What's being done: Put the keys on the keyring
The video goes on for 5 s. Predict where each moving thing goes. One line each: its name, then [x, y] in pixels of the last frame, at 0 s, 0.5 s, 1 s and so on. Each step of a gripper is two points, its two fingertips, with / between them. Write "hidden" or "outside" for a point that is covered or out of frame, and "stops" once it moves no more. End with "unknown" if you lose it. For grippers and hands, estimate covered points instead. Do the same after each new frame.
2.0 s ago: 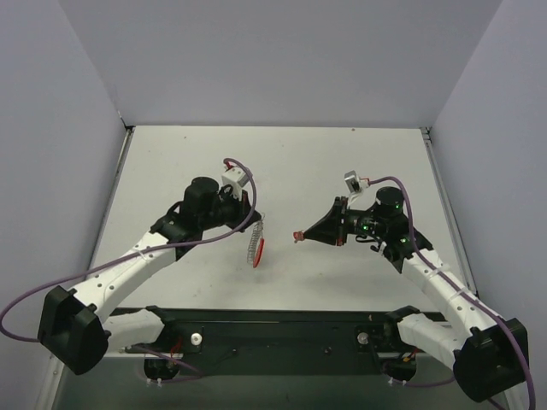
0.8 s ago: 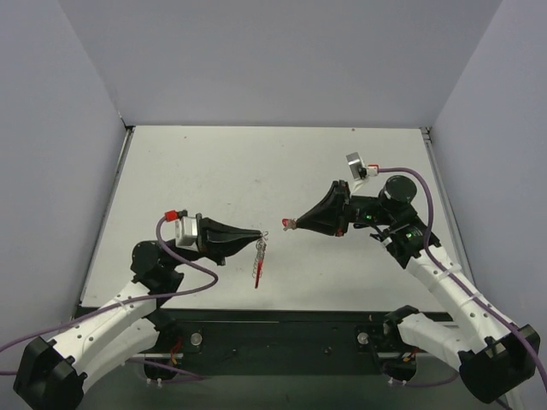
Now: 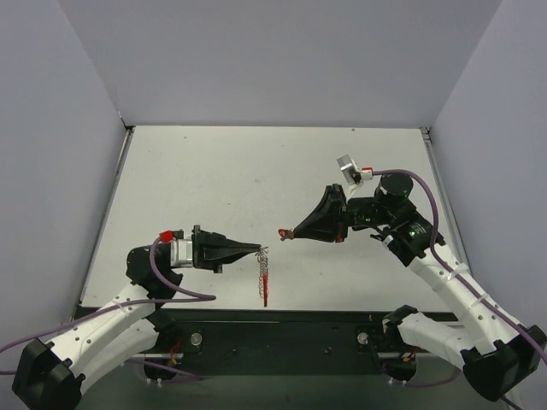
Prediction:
metal keyring holder with red handle: [263, 278] [263, 271] [263, 267] [270, 269] [275, 282] [273, 277] [272, 278] [272, 288] [267, 287] [276, 269] [272, 271]
key with red tag: [285, 234] [283, 243] [279, 253] [276, 258] [276, 259] [280, 263] [277, 257] [280, 256] [287, 245] [292, 243] [292, 242]
robot's left gripper: [260, 246]/[260, 246] [261, 248]/[261, 248] [262, 258]/[262, 258] [267, 264]/[267, 264] [270, 262]/[270, 262] [271, 261]/[271, 261] [273, 259]/[273, 259] [267, 261]/[267, 261] [259, 261]/[259, 261] [274, 262]/[274, 262] [270, 257]/[270, 257]
robot's right gripper: [294, 233]/[294, 231] [291, 240]/[291, 238] [288, 251]/[287, 248] [283, 257]/[282, 255] [280, 260]/[279, 258] [280, 261]/[280, 258] [278, 258]/[277, 256] [281, 245]/[281, 243] [289, 236]/[290, 235] stops

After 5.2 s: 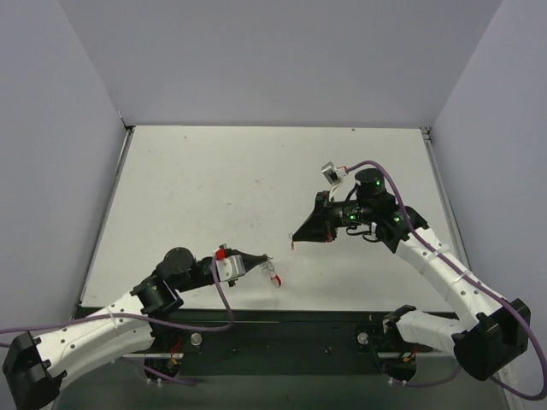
metal keyring holder with red handle: [271, 272] [273, 266] [266, 265] [315, 251] [303, 269] [297, 276] [297, 277] [297, 277] [299, 276] [301, 273] [303, 271]
robot's left gripper: [267, 258]/[267, 258] [274, 254]/[274, 254] [290, 257]/[290, 257] [299, 241]/[299, 241] [280, 274]/[280, 274] [258, 256]/[273, 278] [260, 260]/[280, 273] [262, 294]/[274, 303] [270, 284]/[284, 294] [265, 278]/[278, 289] [273, 278]/[276, 280]
robot's right gripper: [293, 237]/[294, 235] [293, 238]/[294, 236] [302, 235]/[302, 234] stops

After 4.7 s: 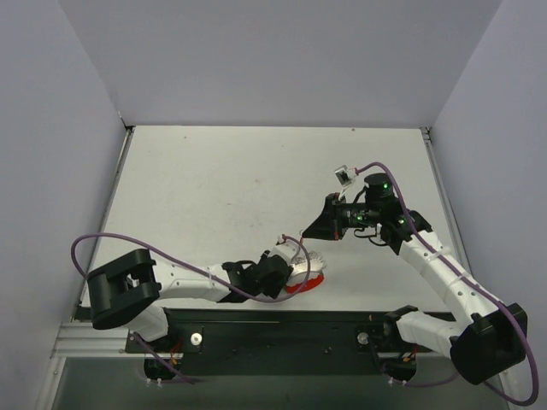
key with red tag: [301, 239] [301, 239] [304, 238] [319, 228] stops
robot's left gripper: [270, 276]/[280, 284] [273, 277]/[273, 277] [266, 268]/[282, 279] [272, 267]/[285, 277] [277, 270]/[280, 272] [274, 262]/[276, 264] [276, 265]/[284, 270] [275, 271]/[280, 274] [278, 265]/[278, 265] [274, 254]/[281, 258] [272, 259]/[284, 267]
robot's right gripper: [303, 234]/[304, 233] [303, 234]/[304, 233] [307, 231]/[309, 230] [322, 222]/[323, 222] stops

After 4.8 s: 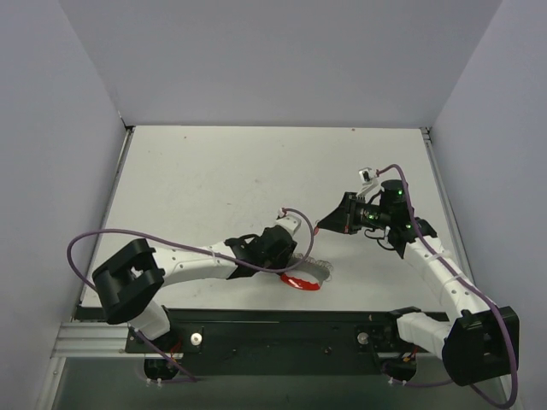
metal keyring holder with red handle: [305, 272] [307, 270] [306, 267] [295, 260] [294, 263] [287, 268] [274, 273] [267, 280] stops
key with red tag: [315, 229] [315, 230] [316, 230] [309, 230] [301, 236] [296, 247] [295, 252] [296, 253] [303, 251] [311, 251] [309, 256]
robot's left gripper: [272, 256]/[285, 263] [277, 261]/[283, 265] [280, 256]/[280, 256] [286, 250]/[286, 250] [285, 246]/[285, 246] [279, 256]/[279, 256] [279, 255]/[279, 255] [266, 260]/[266, 260] [286, 276]/[286, 276] [296, 250]/[301, 269] [285, 259]/[293, 271]
robot's right gripper: [318, 224]/[320, 224] [318, 224]/[320, 224] [318, 224]/[320, 224] [315, 227]/[316, 227] [300, 231]/[301, 230] [297, 242]/[297, 241] [294, 249]/[295, 247] [294, 246]/[295, 245] [309, 248]/[311, 247] [313, 244]/[314, 244] [311, 251]/[312, 251]

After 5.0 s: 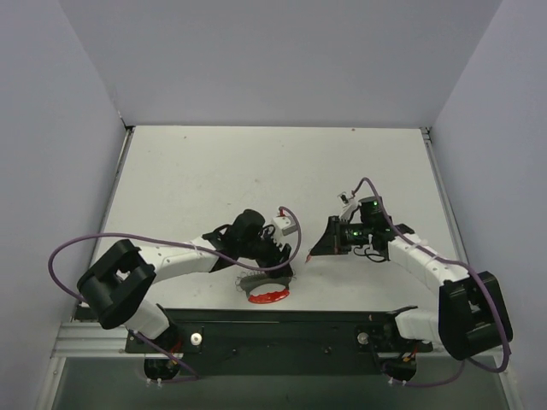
metal keyring holder with red handle: [266, 284] [266, 284] [266, 284] [266, 284] [264, 283] [258, 276] [257, 268] [257, 267] [255, 269] stops
robot's left gripper: [284, 261]/[293, 273] [278, 251]/[288, 262] [264, 245]/[274, 253] [262, 245]/[272, 252] [260, 242]/[269, 250] [265, 238]/[271, 248] [276, 238]/[278, 246] [278, 244]/[278, 245] [276, 247]/[276, 247] [271, 252]/[271, 253] [268, 249]/[268, 250]
robot's right gripper: [311, 252]/[312, 252] [302, 262]/[321, 259] [293, 284]/[307, 272] [289, 279]/[297, 272] [288, 271]/[290, 269] [282, 254]/[284, 253] [280, 242]/[281, 240] [282, 237]/[287, 226] [288, 237]/[292, 224] [282, 245]/[284, 237] [274, 242]/[274, 238]

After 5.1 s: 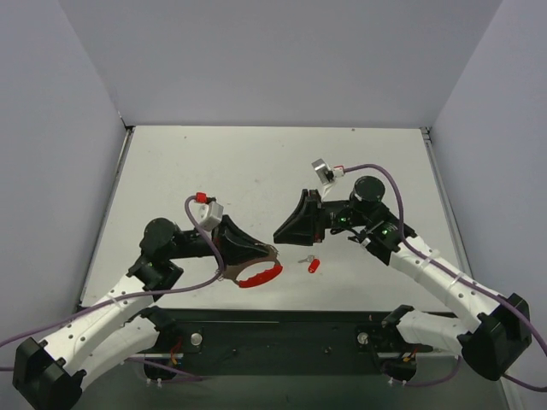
metal keyring holder with red handle: [252, 267] [259, 268] [245, 259] [242, 254] [246, 250] [249, 251] [254, 262] [262, 285] [268, 281] [269, 272] [268, 272]
robot's left gripper: [269, 249]/[269, 250] [276, 256]/[277, 257] [270, 241]/[270, 242] [257, 233]/[258, 234] [265, 238]/[265, 239] [269, 240]/[270, 241] [271, 246]/[272, 247] [276, 291]/[276, 292] [283, 246]/[291, 269] [270, 237]/[283, 256] [256, 234]/[272, 247]
robot's right gripper: [274, 239]/[273, 235] [280, 228]/[279, 221] [291, 228]/[298, 218] [292, 240]/[298, 230] [286, 226]/[283, 214] [282, 221]/[277, 216] [290, 219]/[293, 212] [295, 232]/[303, 226] [297, 238]/[309, 231] [296, 262]/[306, 256] [293, 270]/[301, 265]

